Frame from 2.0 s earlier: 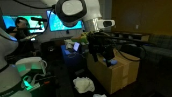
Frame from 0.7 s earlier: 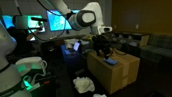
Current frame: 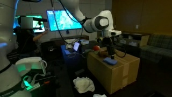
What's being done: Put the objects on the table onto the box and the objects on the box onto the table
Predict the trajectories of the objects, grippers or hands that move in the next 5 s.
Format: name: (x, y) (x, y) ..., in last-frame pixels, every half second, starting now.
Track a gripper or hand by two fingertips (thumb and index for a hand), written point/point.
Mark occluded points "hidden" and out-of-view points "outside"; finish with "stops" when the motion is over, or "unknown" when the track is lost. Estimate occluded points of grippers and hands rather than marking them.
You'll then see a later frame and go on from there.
blue sponge: (110, 61) (110, 61) (110, 61) (110, 61) (110, 61) (111, 63) (114, 65) (117, 67) (120, 67) hidden hidden
human hand holding controller: (46, 30)/(48, 30) (48, 31)/(49, 32) (46, 32)/(48, 33) (45, 33)/(47, 34) (43, 34)/(45, 35) (41, 34)/(43, 35) (40, 35)/(42, 35) (40, 34)/(42, 34) (40, 33)/(41, 33) (37, 31)/(39, 32) (34, 31)/(35, 32)
gripper: (113, 59)/(110, 56) (116, 62)/(116, 59) (117, 62)/(118, 59) (117, 63)/(120, 60) (111, 61)/(116, 59) (110, 62)/(115, 60) (114, 65)/(120, 63) (117, 68)/(121, 65) (123, 68)/(124, 67) (127, 68)/(127, 67) (128, 70)/(128, 69)

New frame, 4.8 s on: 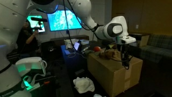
white plastic bag with red print: (98, 96) (98, 96) (98, 96) (98, 96) (98, 96) (98, 96) hidden hidden hidden hidden (105, 96)
human hand holding controller: (36, 31)/(38, 31) (29, 32)/(31, 32) (27, 35)/(30, 36) (30, 38)/(32, 39) (32, 42)/(34, 42) (33, 43)/(36, 44) (33, 45)/(36, 46) (34, 46)/(36, 47) (32, 42)/(35, 43) (31, 36)/(33, 37) (29, 30)/(32, 31)
gripper: (127, 67)/(127, 67) (127, 80)/(127, 76) (119, 91)/(115, 81) (103, 90)/(98, 81) (97, 96)/(92, 87) outside/(94, 91) outside/(94, 95) outside outside outside (104, 96)/(104, 96)

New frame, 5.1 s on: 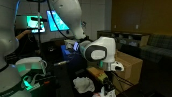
white plastic bag with red print: (106, 95) (113, 79) (114, 63) (111, 59) (109, 58) (109, 58) (110, 57) stops
human hand holding controller: (29, 30)/(31, 30) (36, 27)/(38, 27) (41, 27)/(43, 28) (44, 28)/(46, 29) (45, 29)/(47, 29) (45, 29)/(47, 29) (45, 29)/(47, 29) (45, 27)/(47, 27) (45, 25)/(47, 26) (46, 26)/(48, 27) (48, 28)/(50, 28)
gripper: (105, 95)/(105, 94) (113, 76)/(113, 75) (113, 61)/(113, 60) (111, 56)/(110, 56) (109, 56)/(109, 56) (109, 56)/(108, 56) (110, 55)/(110, 55) (112, 55)/(109, 54) (113, 51)/(107, 50) (112, 45)/(106, 45) (108, 45)/(102, 45)

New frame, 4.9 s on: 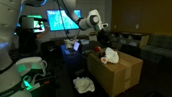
brown plush toy: (109, 54) (109, 54) (109, 54) (109, 54) (109, 54) (109, 54) (110, 54) (111, 52) (113, 48) (111, 45) (103, 47)
human hand holding controller: (48, 28)/(50, 28) (49, 29)/(51, 30) (49, 30)/(51, 31) (50, 31)/(52, 32) (50, 31)/(52, 32) (49, 30)/(51, 31) (47, 28)/(49, 29) (45, 26)/(47, 26) (41, 24)/(43, 24) (37, 22)/(39, 22) (34, 23)/(36, 23)
gripper: (108, 45)/(102, 44) (107, 47)/(101, 47) (108, 50)/(102, 50) (109, 52)/(102, 52) (110, 53)/(104, 52) (110, 53)/(106, 53) (109, 53)/(108, 53) (111, 49)/(110, 49) (112, 44)/(112, 44) (109, 40)/(109, 40) (101, 42)/(101, 42)

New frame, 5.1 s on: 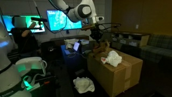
brown plush toy: (101, 48) (94, 57) (88, 68) (88, 80) (90, 85) (92, 89) stops
human hand holding controller: (34, 23)/(36, 23) (32, 28)/(35, 28) (33, 34)/(36, 34) (35, 37)/(38, 37) (35, 37)/(38, 37) (36, 37)/(38, 38) (36, 37)/(38, 38) (36, 38)/(38, 38) (36, 39)/(38, 40) (35, 41)/(38, 41) (36, 41)/(39, 42)
gripper: (99, 44)/(99, 44) (91, 51)/(91, 51) (86, 62)/(86, 62) (86, 73)/(85, 73) (89, 78)/(88, 78) (91, 79)/(88, 78) (94, 77)/(86, 75) (92, 72)/(84, 70) (89, 72)/(82, 70) (86, 77)/(79, 75) (82, 79)/(76, 76)

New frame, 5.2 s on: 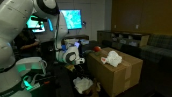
white cloth: (84, 85) (84, 85) (84, 85) (84, 85) (84, 85) (85, 83) (84, 77) (85, 69) (91, 59) (98, 53) (105, 47)
human hand holding controller: (37, 42)/(39, 42) (36, 43)/(38, 44) (36, 44)/(38, 45) (36, 44)/(38, 44) (36, 40)/(38, 41) (35, 36)/(37, 36) (33, 32)/(36, 32) (33, 27)/(35, 27) (37, 24)/(39, 25) (40, 23)/(42, 24) (42, 23)/(44, 23)
gripper: (81, 78)/(76, 75) (82, 80)/(77, 77) (83, 83)/(78, 79) (83, 85)/(78, 81) (83, 84)/(80, 82) (84, 81)/(83, 80) (84, 74)/(83, 73) (84, 65)/(83, 64) (90, 55)/(88, 54) (98, 47)/(96, 46) (104, 42)/(102, 42)

